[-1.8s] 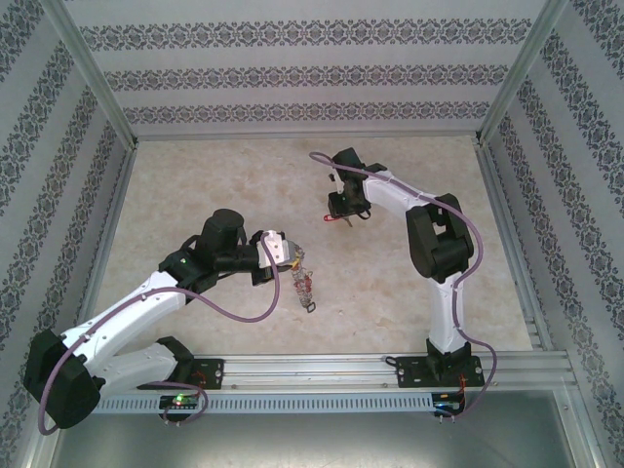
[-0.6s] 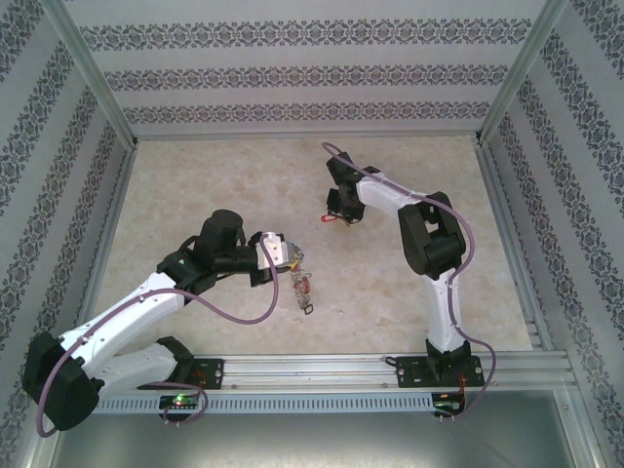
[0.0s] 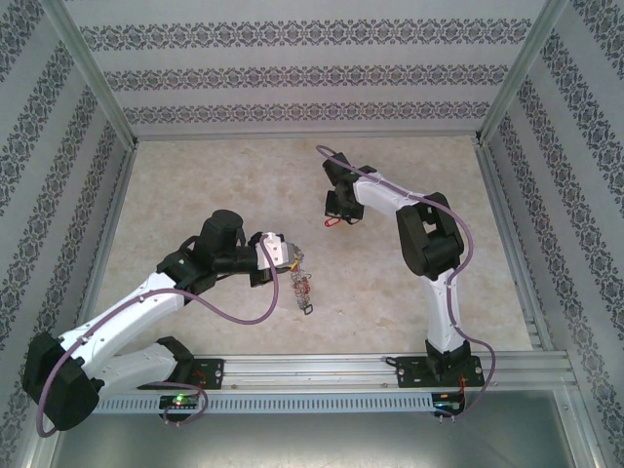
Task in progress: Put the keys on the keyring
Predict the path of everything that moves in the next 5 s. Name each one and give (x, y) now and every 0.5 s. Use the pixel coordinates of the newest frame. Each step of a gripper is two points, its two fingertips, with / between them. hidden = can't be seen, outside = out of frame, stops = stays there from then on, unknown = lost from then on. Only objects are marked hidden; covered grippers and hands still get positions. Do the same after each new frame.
key with red tag: (335, 221) (347, 213) hidden (317, 261) (310, 257) (304, 253) stops
metal keyring plate with rings: (300, 277) (299, 277) (295, 277) (296, 278) (298, 273) (299, 269) (298, 269) (298, 267) stops
robot's left gripper: (297, 260)/(297, 261) (295, 260)/(295, 260) (292, 257)/(292, 258) (293, 259)/(293, 260) (294, 255)/(294, 255) (292, 249)/(293, 250) (293, 249)/(294, 250) (293, 247)/(294, 247) stops
robot's right gripper: (340, 215)/(341, 216) (342, 205)/(342, 205) (334, 224)/(334, 224) (317, 256)/(317, 256) (304, 253)/(304, 253) (299, 247)/(299, 247) (299, 247)/(299, 247) (300, 245)/(300, 245) (302, 241)/(302, 241) stops

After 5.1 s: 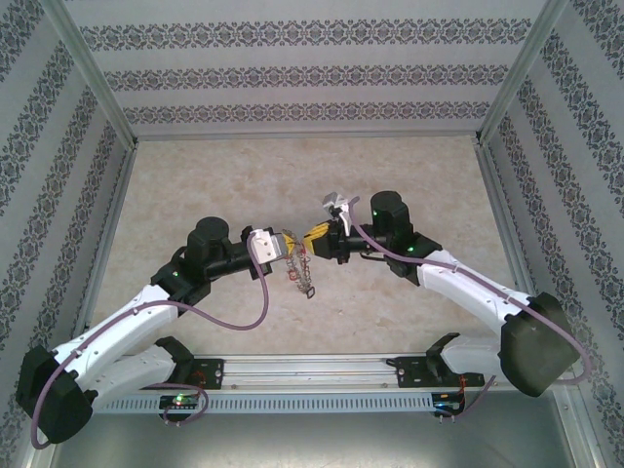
key with red tag: (304, 250) (305, 255) (305, 260) (308, 266) (309, 269) (311, 269) (317, 269) (317, 270) (316, 271) (314, 268) (314, 263)
metal keyring plate with rings: (299, 262) (303, 269) (306, 275) (305, 279) (305, 282) (307, 281) (311, 279) (312, 280) (312, 280) (311, 280) (312, 275)
robot's left gripper: (293, 243)/(293, 244) (295, 247)/(296, 248) (301, 256)/(301, 256) (305, 262)/(305, 262) (305, 265)/(305, 265) (305, 256)/(306, 261) (308, 258)/(308, 264) (309, 261)/(309, 266) (311, 265)/(311, 266) (310, 264)/(310, 265) (313, 259)/(313, 259)
robot's right gripper: (304, 241)/(305, 238) (308, 247)/(310, 239) (312, 262)/(312, 252) (309, 264)/(309, 259) (309, 267)/(308, 264) (311, 263)/(311, 263) (317, 263)/(317, 263) (315, 266)/(315, 266) (315, 266)/(315, 266) (315, 264)/(315, 258) (318, 260)/(319, 251)

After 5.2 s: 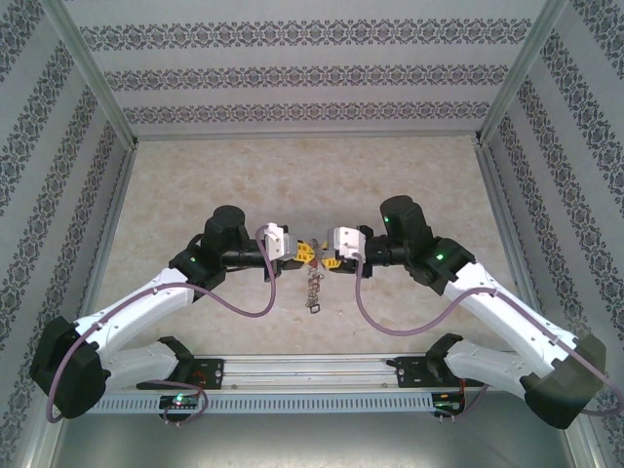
robot's right gripper: (323, 261)/(323, 250) (320, 259)/(320, 253) (314, 259)/(314, 253) (314, 259)/(314, 259) (315, 258)/(315, 258) (317, 257)/(317, 257) (317, 258)/(317, 258) (316, 260)/(316, 260) (317, 261)/(317, 259) (324, 258)/(325, 248) (324, 260)/(324, 252)

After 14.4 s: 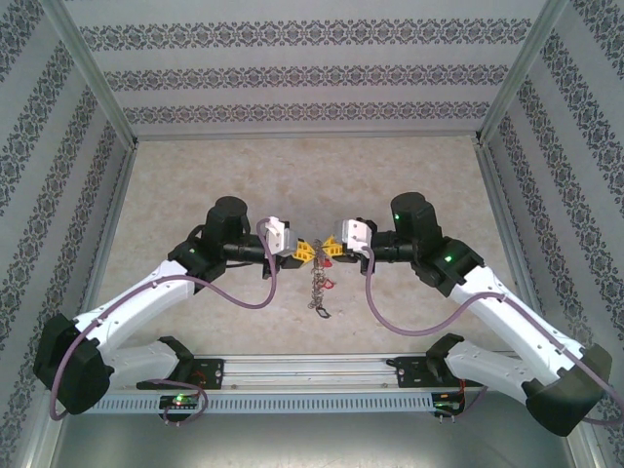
key with red tag: (325, 260) (316, 261) (306, 262) (297, 262) (320, 250) (319, 249) (316, 251) (307, 256) (314, 245) (309, 236) (290, 247)
metal keyring plate with rings: (319, 274) (316, 273) (313, 271) (310, 270) (312, 264) (312, 268) (314, 265) (313, 266) (318, 262) (323, 240) (311, 238)
robot's left gripper: (314, 256)/(314, 256) (311, 255)/(311, 255) (312, 250)/(312, 251) (313, 248)/(313, 248) (312, 246)/(312, 247) (311, 245)/(311, 246) (310, 246)/(310, 246) (309, 247)/(309, 248) (307, 234)/(310, 246) (254, 199)/(285, 223) (173, 217)/(207, 202)
robot's right gripper: (324, 249)/(324, 249) (326, 257)/(327, 245) (318, 261)/(321, 247) (311, 265)/(315, 247) (313, 259)/(316, 248) (315, 250)/(316, 249) (318, 250)/(318, 249) (319, 247)/(319, 246) (324, 231)/(324, 230) (333, 204)/(333, 204) (331, 167)/(330, 167)

